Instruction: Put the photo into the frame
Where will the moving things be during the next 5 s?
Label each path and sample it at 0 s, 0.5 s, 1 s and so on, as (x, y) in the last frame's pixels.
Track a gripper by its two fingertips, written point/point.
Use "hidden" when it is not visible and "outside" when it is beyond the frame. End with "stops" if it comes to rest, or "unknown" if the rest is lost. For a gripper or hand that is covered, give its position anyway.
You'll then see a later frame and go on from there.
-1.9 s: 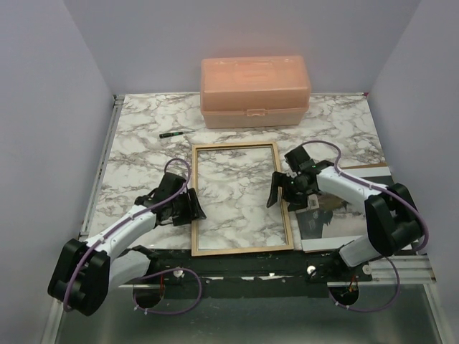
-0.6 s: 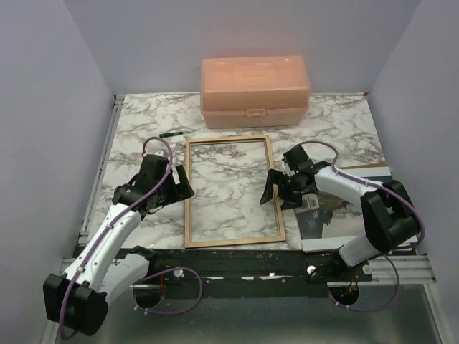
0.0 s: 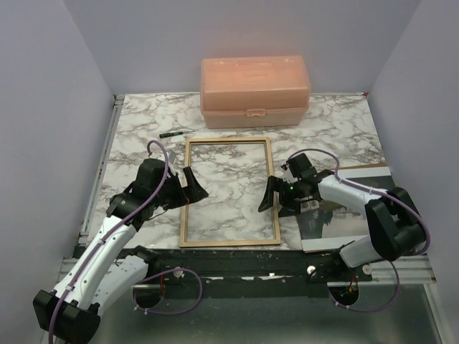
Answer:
robot's left gripper: (186, 200)/(207, 194) (210, 205)/(231, 200) (235, 204)/(254, 200) (238, 205)/(257, 201) (235, 206)/(255, 203) (236, 206)/(255, 202) (235, 208)/(253, 205) (233, 211)/(252, 208) (234, 212)/(253, 209) (234, 214)/(253, 211) (237, 215)/(256, 213)
robot's right gripper: (260, 209)/(277, 215) (268, 197)/(287, 204) (288, 201)/(309, 206) (293, 220)/(308, 222) (299, 227)/(310, 227) (304, 224)/(314, 225) (308, 225)/(315, 226) (297, 229)/(311, 229) (304, 231)/(313, 231) (309, 233)/(315, 233) (306, 234)/(313, 234)

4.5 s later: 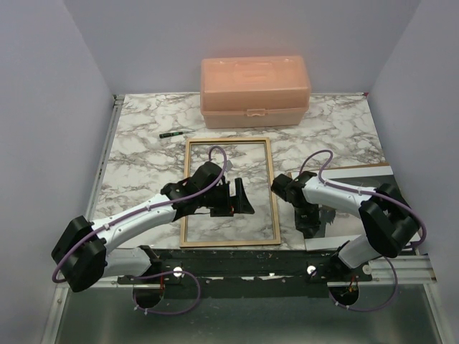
robot's left gripper: (234, 214)/(253, 211) (237, 215)/(256, 213) (240, 215)/(259, 214) (239, 214)/(259, 213) (251, 205)/(271, 204) (264, 194)/(284, 193) (266, 194)/(286, 193) (281, 184)/(299, 183) (292, 173)/(311, 171) (289, 172)/(309, 170) (290, 178)/(310, 174)
robot's right gripper: (309, 233)/(315, 233) (306, 234)/(313, 234) (308, 236)/(310, 236) (307, 231)/(308, 230) (301, 195)/(315, 202) (300, 192)/(317, 201) (278, 186)/(291, 195) (311, 157)/(328, 167) (334, 153)/(351, 165) (333, 157)/(350, 168) (330, 157)/(348, 168)

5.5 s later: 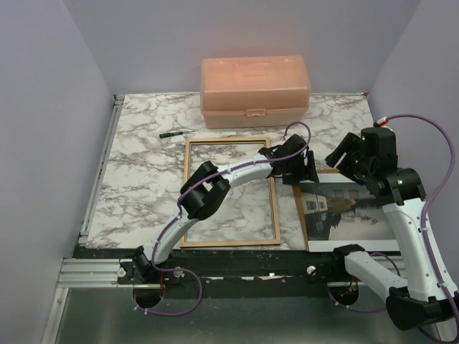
robot's left gripper: (299, 184)/(316, 181) (305, 187)/(320, 183) (303, 198)/(319, 195) (296, 221)/(311, 219) (308, 248)/(319, 247) (312, 254)/(324, 253) (310, 257)/(326, 257) (312, 254)/(320, 254) (311, 249)/(311, 249) (305, 240)/(317, 239) (305, 241)/(317, 240)
robot's right gripper: (329, 158)/(346, 169) (327, 159)/(344, 169) (326, 160)/(343, 170) (323, 163)/(340, 173) (323, 164)/(339, 174) (323, 164)/(339, 174) (322, 164)/(338, 174) (321, 166)/(337, 176) (319, 169)/(335, 178) stops

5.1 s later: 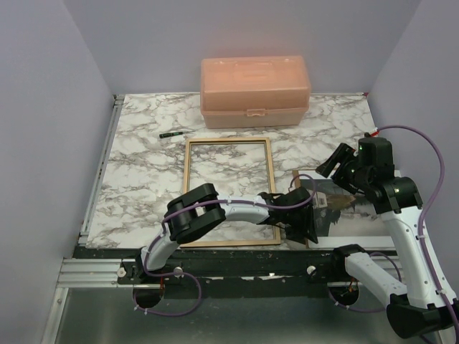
robot's left gripper: (306, 241)/(316, 240) (303, 240)/(316, 240) (309, 238)/(322, 238) (307, 239)/(322, 238) (306, 239)/(321, 238) (304, 239)/(319, 239) (309, 239)/(324, 238) (320, 238)/(335, 236) (318, 230)/(332, 226) (312, 213)/(326, 207) (316, 209)/(318, 207)

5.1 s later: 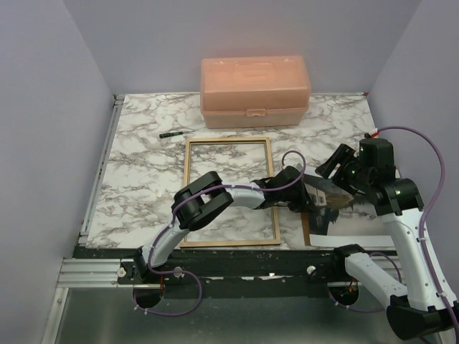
photo print with white borders: (356, 206) (332, 185) (262, 184) (248, 187) (254, 191) (256, 195) (257, 196) (255, 193) (255, 192) (255, 192) (257, 188)
robot's left gripper: (316, 209)/(316, 208) (296, 187)/(296, 187) (231, 197)/(231, 197) (216, 209)/(216, 209) (234, 217)/(245, 206) (213, 220)/(233, 207) (205, 212)/(228, 205) (226, 203)/(250, 208) (252, 198)/(278, 210) (246, 206)/(271, 218) (246, 206)/(271, 217)
robot's right gripper: (318, 169)/(334, 179) (312, 163)/(332, 176) (295, 174)/(311, 186) (286, 199)/(297, 213) (288, 206)/(298, 220) (287, 217)/(296, 230) (285, 215)/(289, 221) (288, 201)/(288, 201) (288, 190)/(293, 196) (281, 203)/(290, 214) (280, 202)/(281, 203)

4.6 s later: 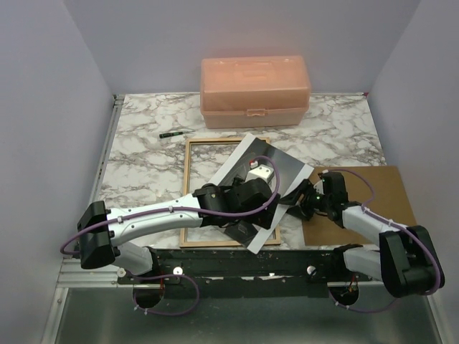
photo print with white borders: (255, 192) (257, 186) (262, 183) (265, 182) (267, 183) (266, 181) (269, 155) (239, 142) (230, 190) (231, 188) (232, 192)
robot's left gripper: (246, 206)/(271, 217) (246, 207)/(271, 217) (257, 201)/(283, 215) (263, 200)/(286, 214) (260, 203)/(269, 209) (262, 202)/(263, 203) (261, 180)/(261, 180) (226, 159)/(227, 159) (210, 200)/(211, 200) (205, 211)/(205, 211) (201, 218)/(201, 218)
robot's right gripper: (280, 201)/(287, 210) (281, 200)/(281, 201) (287, 180)/(287, 181) (290, 184)/(290, 184) (288, 184)/(289, 184) (287, 172)/(295, 185) (297, 160)/(310, 172) (294, 166)/(309, 179) (291, 178)/(307, 189) (290, 188)/(306, 199) (289, 192)/(306, 203)

